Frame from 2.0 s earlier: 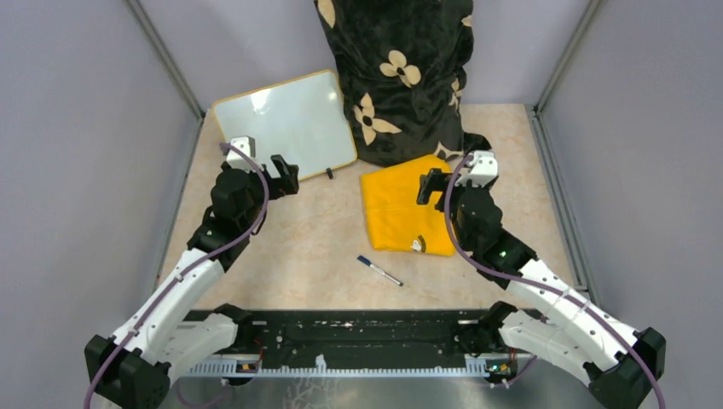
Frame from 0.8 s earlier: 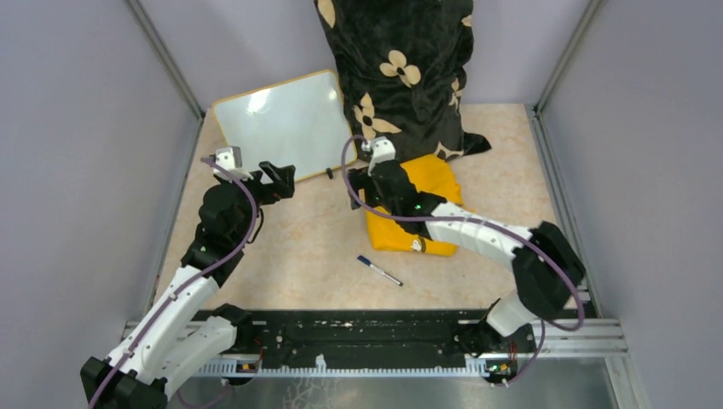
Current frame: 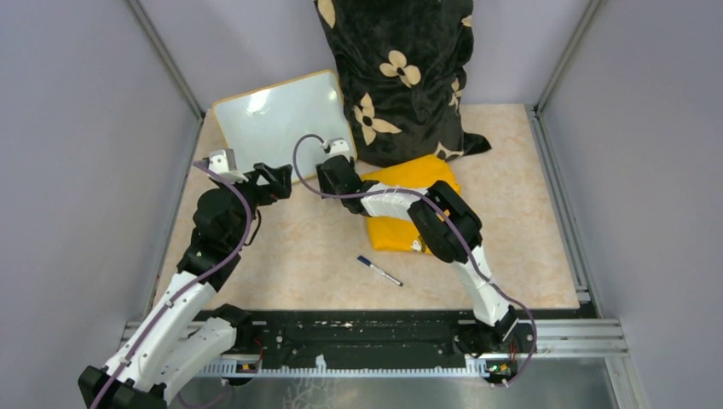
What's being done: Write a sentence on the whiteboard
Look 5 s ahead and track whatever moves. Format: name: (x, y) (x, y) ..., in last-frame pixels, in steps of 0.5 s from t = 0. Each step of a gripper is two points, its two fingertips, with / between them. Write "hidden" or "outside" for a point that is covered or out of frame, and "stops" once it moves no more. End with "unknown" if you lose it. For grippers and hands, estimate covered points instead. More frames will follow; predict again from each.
yellow-framed whiteboard: (286, 131) (286, 131) (287, 132) (293, 145) (302, 174) (312, 196) (328, 196) (344, 197) (363, 193) (362, 191) (340, 192)
yellow cloth: (412, 206) (416, 206) (417, 206) (417, 205) (418, 204) (421, 203) (428, 203) (435, 203) (450, 201) stops
robot's right gripper: (323, 186)/(339, 181) (324, 180)/(335, 177) (328, 177)/(331, 176) (331, 191)/(334, 190) (334, 223)/(337, 222) (348, 244)/(351, 243) (359, 247)/(363, 247) (376, 248)/(380, 248) (396, 244)/(399, 244) (394, 243)/(398, 242) (371, 242)/(375, 240)

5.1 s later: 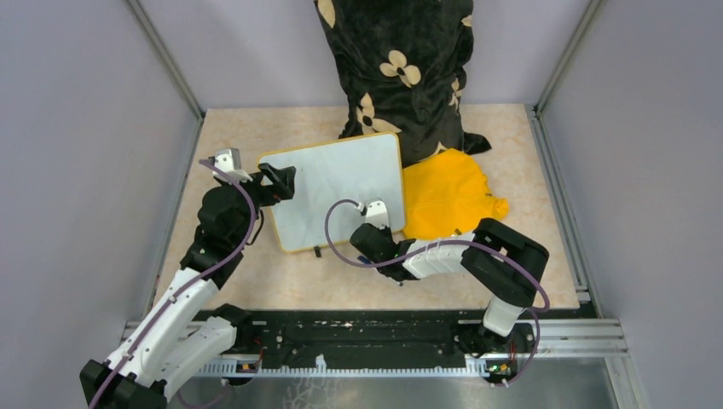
yellow-framed whiteboard: (336, 192) (345, 194) (355, 192) stops
robot's right gripper: (372, 242)/(375, 241) (380, 242)/(384, 242) (391, 243)/(395, 242) (382, 244)/(399, 240) (377, 263)/(393, 256) (384, 274)/(392, 269) (388, 281)/(390, 280) (385, 282)/(397, 277) (382, 277)/(391, 274) (383, 272)/(384, 272) (388, 270)/(389, 270)

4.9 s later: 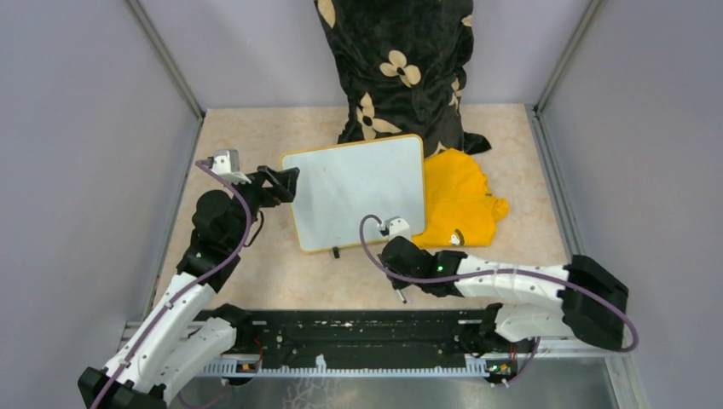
white marker pen: (392, 279) (383, 253) (362, 246) (355, 241) (351, 242) (349, 242) (349, 243) (356, 249) (373, 250) (391, 250) (409, 251)
blue marker cap: hidden (374, 231) (354, 223) (348, 218) (345, 218) (340, 216) (339, 216) (341, 218) hidden hidden hidden
robot's left gripper: (267, 171)/(296, 168) (302, 174)/(323, 182) (346, 206)/(347, 221) (355, 218)/(355, 225) (355, 220)/(355, 222) (350, 220)/(350, 222) (348, 220)/(348, 221) (350, 222)/(350, 224) (339, 204)/(340, 205) (293, 221)/(296, 221) (270, 240)/(274, 239)
robot's right gripper: (390, 273)/(391, 273) (381, 245)/(382, 245) (360, 239)/(360, 238) (352, 233)/(352, 233) (349, 235)/(351, 233) (338, 241)/(345, 233) (338, 240)/(338, 240) (345, 248)/(345, 247) (358, 252)/(359, 252) (402, 241)/(403, 241) (403, 245)/(404, 244)

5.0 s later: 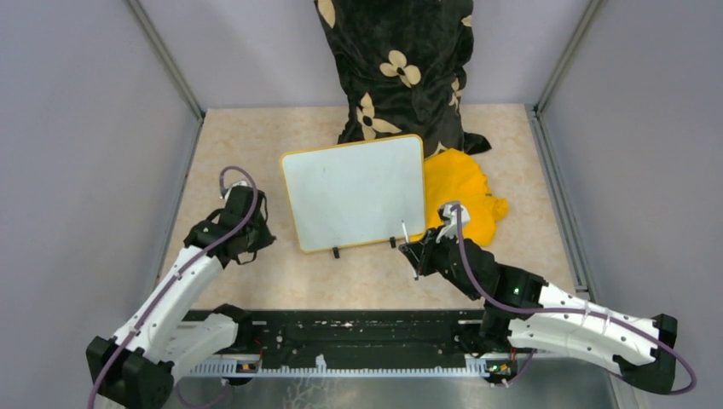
white marker pen: (410, 251) (406, 251) (408, 253) (409, 253) (408, 253) (398, 250) (377, 250) (362, 249) (358, 249) (356, 244) (348, 221)
robot's left gripper: (266, 239)/(270, 238) (265, 245)/(268, 243) (265, 238)/(269, 235) (267, 234)/(273, 230) (246, 232)/(268, 215) (296, 189)/(311, 194) (341, 206)/(344, 223) (353, 224)/(351, 237) (357, 233)/(356, 237) (355, 234)/(355, 234) (342, 207)/(342, 207)
robot's right gripper: (402, 245)/(404, 244) (399, 245)/(400, 245) (401, 247)/(403, 247) (401, 248)/(403, 247) (401, 248)/(403, 248) (391, 243)/(392, 243) (366, 246)/(367, 245) (351, 245)/(352, 244) (347, 244)/(348, 243) (346, 245)/(346, 244) (354, 233)/(365, 219)

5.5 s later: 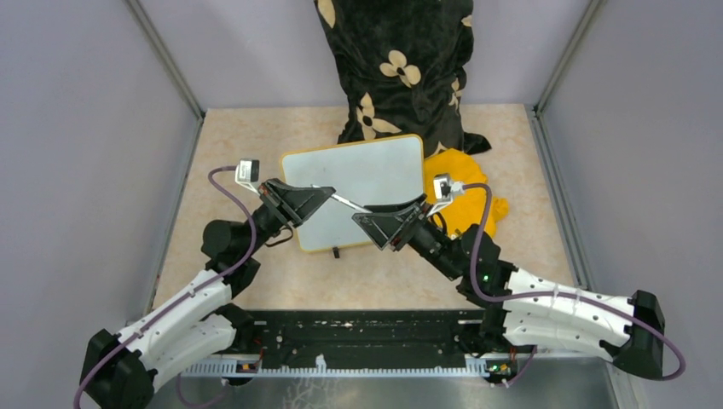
white marker pen: (341, 199) (341, 197) (341, 197) (341, 197) (341, 198) (343, 198) (343, 199) (343, 199) (343, 199) (347, 200) (384, 198)
robot's left gripper: (332, 188)/(332, 188) (332, 185)/(332, 185) (332, 186)/(332, 186) (333, 186)/(333, 186) (333, 188)/(333, 188) (336, 187)/(336, 187) (336, 188)/(336, 188) (336, 188)/(336, 188) (336, 188)/(336, 188) (338, 191)/(336, 189) (301, 192)/(314, 194)
robot's right gripper: (354, 213)/(363, 207) (345, 204)/(352, 200) (346, 197)/(351, 195) (346, 196)/(349, 194) (346, 196)/(350, 194) (345, 198)/(349, 196) (347, 197)/(350, 196) (347, 197)/(350, 195) (347, 196)/(349, 195) (348, 196)/(349, 196) (378, 194)/(380, 193)

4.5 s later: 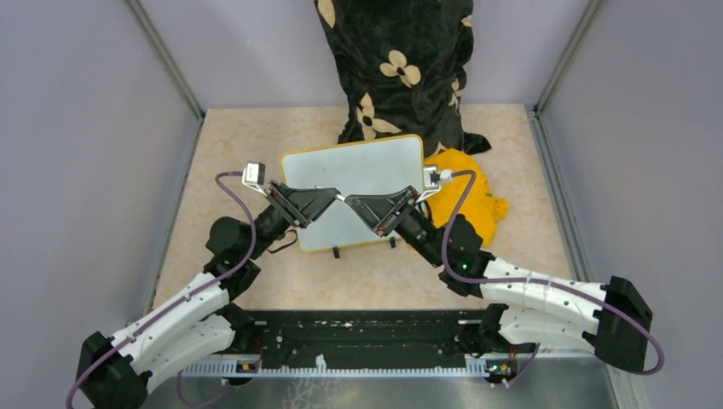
white marker pen: (345, 200) (382, 198) (406, 204) (399, 209) (388, 211) (372, 216) (361, 221) (365, 218) (369, 216) stops
robot's left gripper: (338, 190)/(336, 189) (305, 193)/(316, 194) (268, 204)/(297, 206) (267, 192)/(299, 196) (269, 183)/(303, 188) (269, 169)/(304, 173) (258, 185)/(286, 179) (281, 196)/(299, 189) (247, 183)/(269, 167) (229, 199)/(257, 183) (252, 191)/(280, 186)
robot's right gripper: (348, 196)/(349, 196) (375, 194)/(378, 193) (398, 202)/(401, 201) (387, 202)/(390, 201) (380, 201)/(383, 200) (351, 220)/(354, 218) (352, 215)/(356, 214) (358, 210)/(361, 208) (362, 210)/(365, 209) stops

